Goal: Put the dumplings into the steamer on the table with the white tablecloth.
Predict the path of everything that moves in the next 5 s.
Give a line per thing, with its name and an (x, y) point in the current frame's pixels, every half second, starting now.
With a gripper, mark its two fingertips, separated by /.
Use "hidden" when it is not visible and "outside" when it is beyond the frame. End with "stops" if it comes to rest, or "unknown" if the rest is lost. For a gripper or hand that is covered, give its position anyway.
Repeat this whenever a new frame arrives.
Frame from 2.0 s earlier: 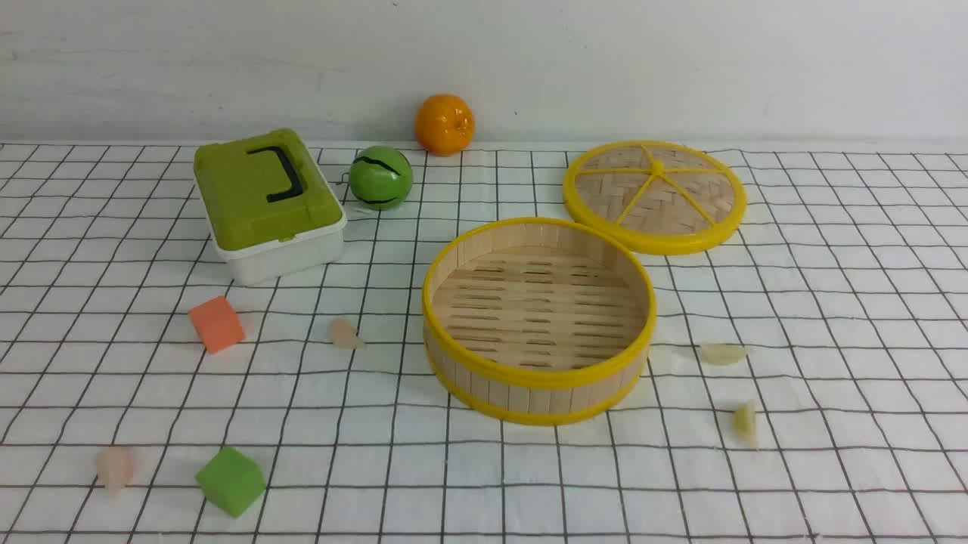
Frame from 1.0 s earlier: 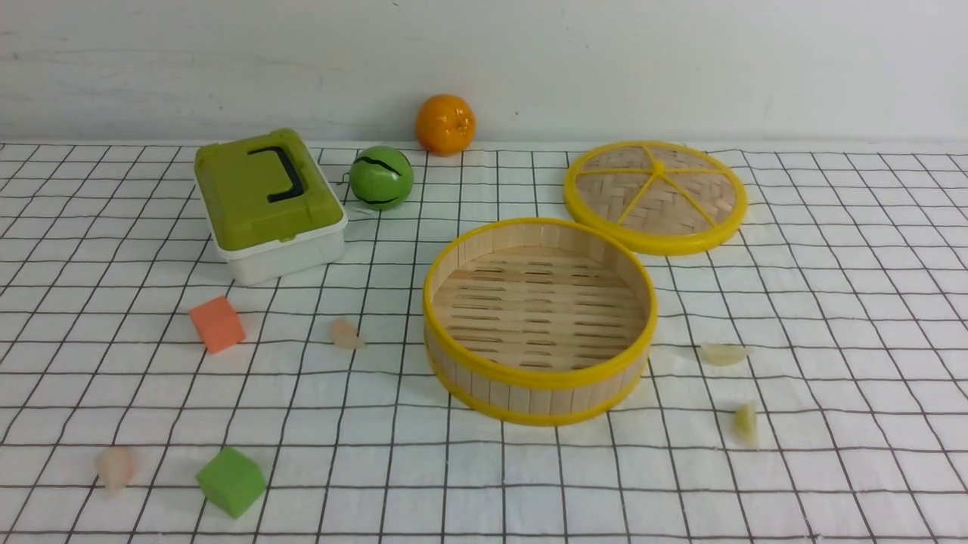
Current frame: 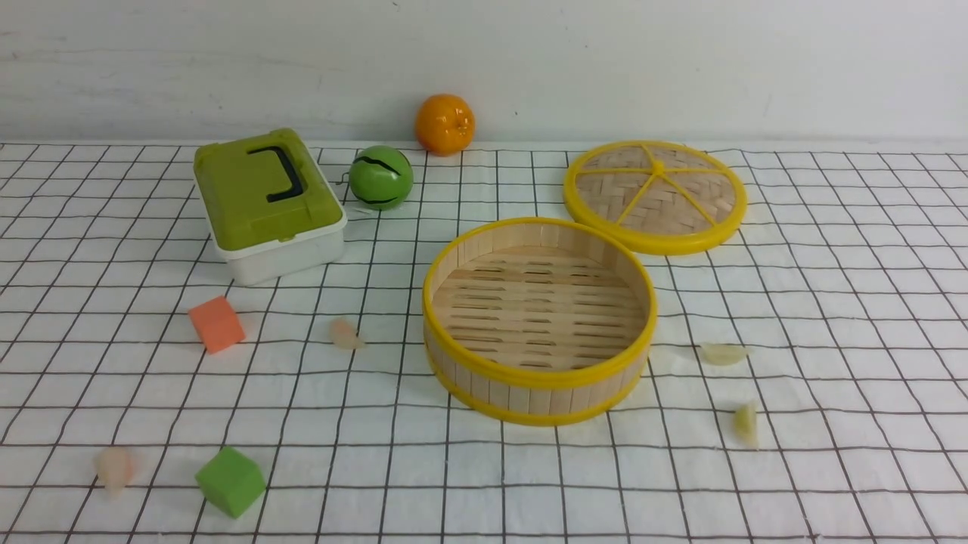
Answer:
pale pink dumpling: (115, 468) (115, 468) (115, 468) (115, 468) (115, 468) (115, 468) (115, 468) (115, 468) (322, 358) (488, 272) (493, 289)
robot's left gripper: outside outside outside (17, 334)/(17, 334) (91, 434)/(130, 422) (110, 449)/(166, 434) (65, 454)/(123, 433) (105, 471)/(135, 461) (332, 305)/(355, 302) (482, 270)/(502, 269) (480, 289)/(512, 286)

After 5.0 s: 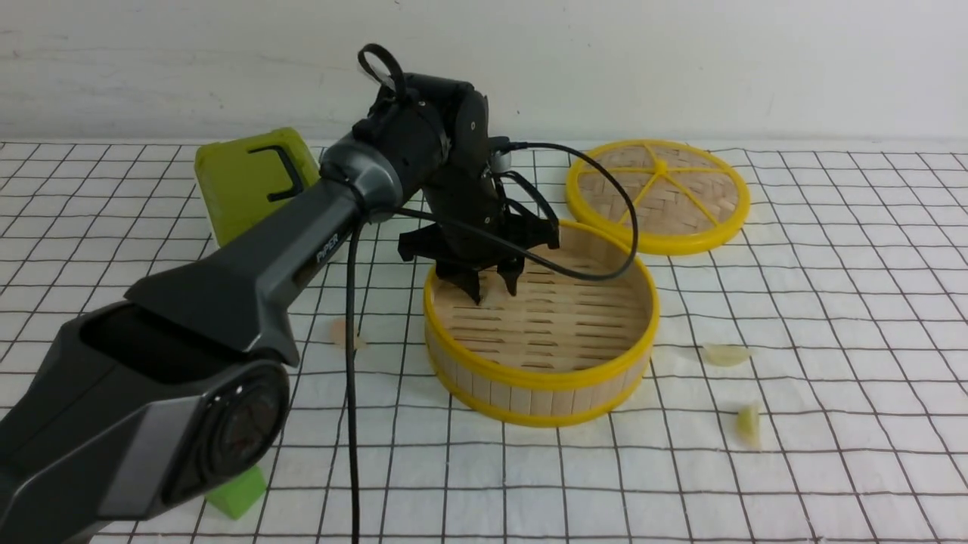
pale pink dumpling: (345, 334) (345, 334) (345, 334) (345, 334) (374, 324) (448, 299) (522, 274) (534, 279) (530, 292) stops
robot's left gripper: (480, 289)/(512, 286) (447, 159)/(504, 157) (268, 295)/(314, 288) (326, 316)/(363, 301) (330, 326)/(349, 321) (342, 299)/(361, 297) (512, 225)/(531, 225) (526, 268)/(543, 274) (520, 281)/(545, 286) outside outside

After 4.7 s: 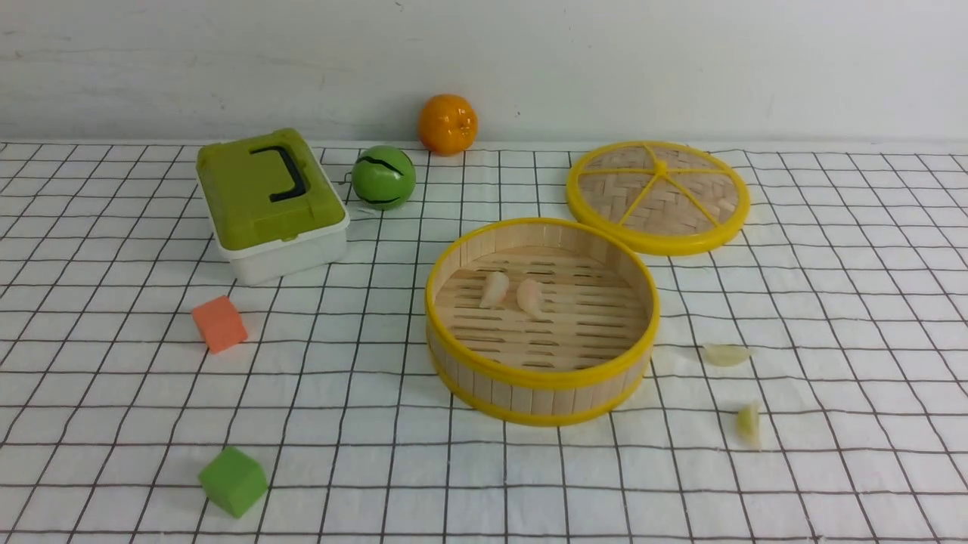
robot's left gripper: outside outside (139, 500)/(139, 500) (11, 509)/(11, 509) outside stops
robot's right gripper: outside outside outside outside outside outside outside outside outside (787, 408)/(810, 405) (716, 415)/(753, 412)

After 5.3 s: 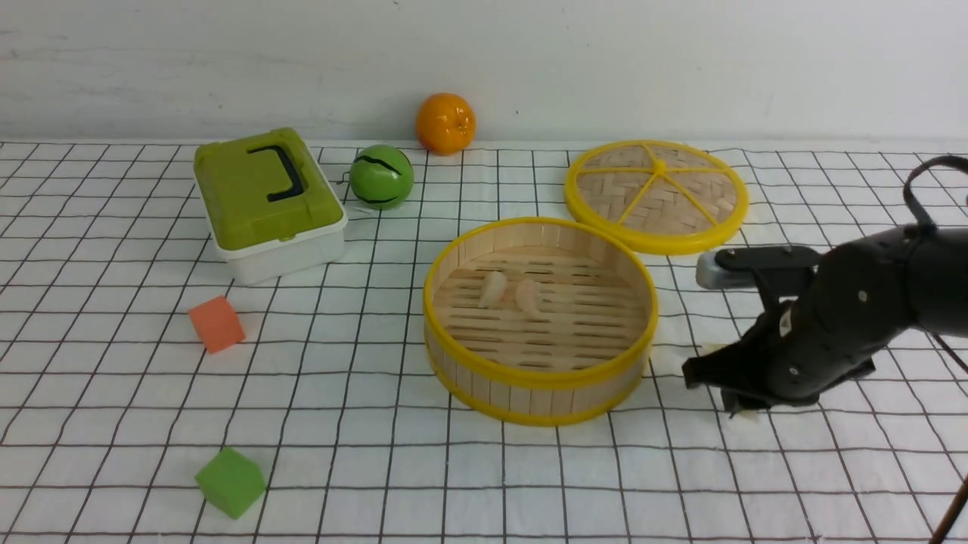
pale green dumpling: (747, 408) (601, 276) (579, 277) (566, 288) (560, 293) stops
pale green dumpling: (723, 354) (723, 354) (723, 354) (723, 354) (727, 357) (735, 363) (722, 324) (624, 301) (591, 306) (584, 304) (584, 304)
robot's right gripper: (724, 400)/(742, 399) (579, 254)/(596, 253) (553, 285)/(573, 284) (562, 267)/(606, 261) (728, 306)/(763, 283) (707, 363)/(727, 346) (720, 342)/(733, 336) (565, 273)/(579, 268) (576, 298)/(591, 292) (571, 277)/(611, 262) (839, 48)/(863, 33)

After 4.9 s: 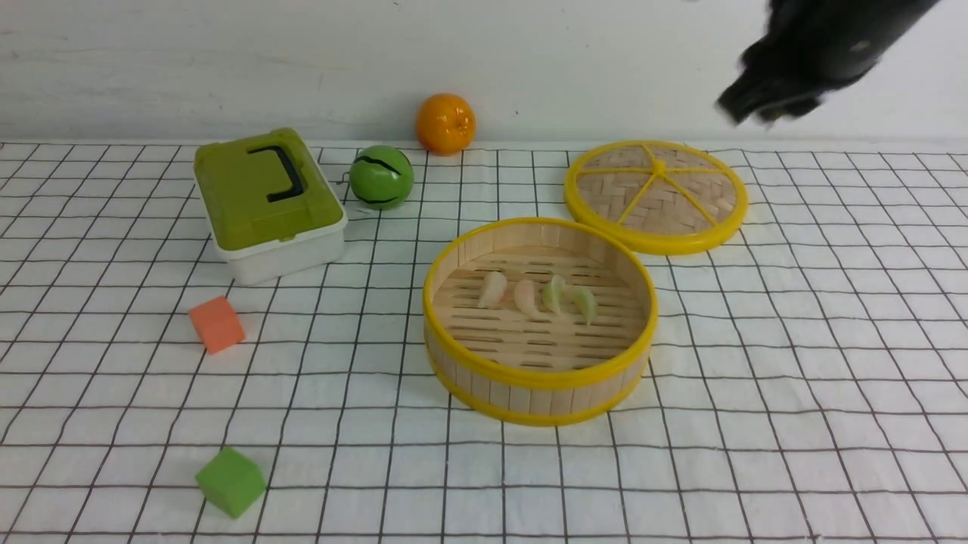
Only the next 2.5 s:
robot's right gripper: (753, 114)/(784, 93) outside outside (956, 459)/(958, 458) outside outside

